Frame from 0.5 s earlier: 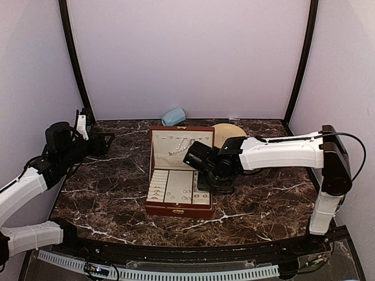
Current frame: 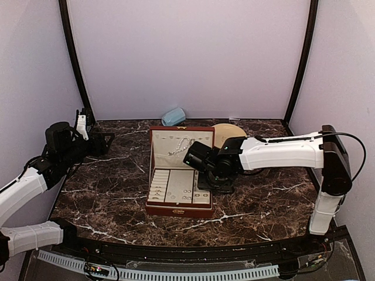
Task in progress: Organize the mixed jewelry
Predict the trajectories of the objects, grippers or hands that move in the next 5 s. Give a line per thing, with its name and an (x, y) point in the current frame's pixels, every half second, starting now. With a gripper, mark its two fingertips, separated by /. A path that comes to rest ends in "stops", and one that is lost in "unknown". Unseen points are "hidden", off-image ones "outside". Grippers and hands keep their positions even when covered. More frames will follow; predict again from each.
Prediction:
red-brown jewelry box: (180, 173) (180, 173) (180, 173) (180, 173) (180, 173) (180, 173) (180, 176) (180, 185) (179, 191) stops
robot's left gripper: (101, 134)/(114, 135) (101, 134)/(114, 135) (101, 134)/(114, 135) (101, 135)/(114, 136) (113, 130)/(124, 131) (147, 115)/(154, 113) (165, 127)/(168, 125) (159, 147)/(160, 148) (143, 159)/(146, 162) (160, 198)/(163, 201) (162, 201)/(166, 203)
robot's right gripper: (210, 185)/(210, 185) (209, 186)/(209, 186) (205, 185)/(210, 186) (203, 175)/(218, 176) (217, 138)/(237, 143) (203, 120)/(218, 122) (195, 129)/(207, 128) (195, 151)/(204, 149) (191, 176)/(201, 174) (184, 197)/(192, 197) (185, 200)/(192, 200)

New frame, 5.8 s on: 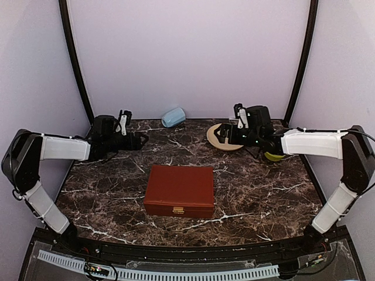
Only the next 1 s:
robot's left gripper: (134, 138)/(147, 138) (78, 145)/(92, 140) (75, 155)/(91, 153)
robot's right gripper: (215, 132)/(234, 134) (283, 131)/(301, 137) (288, 147)/(307, 152)

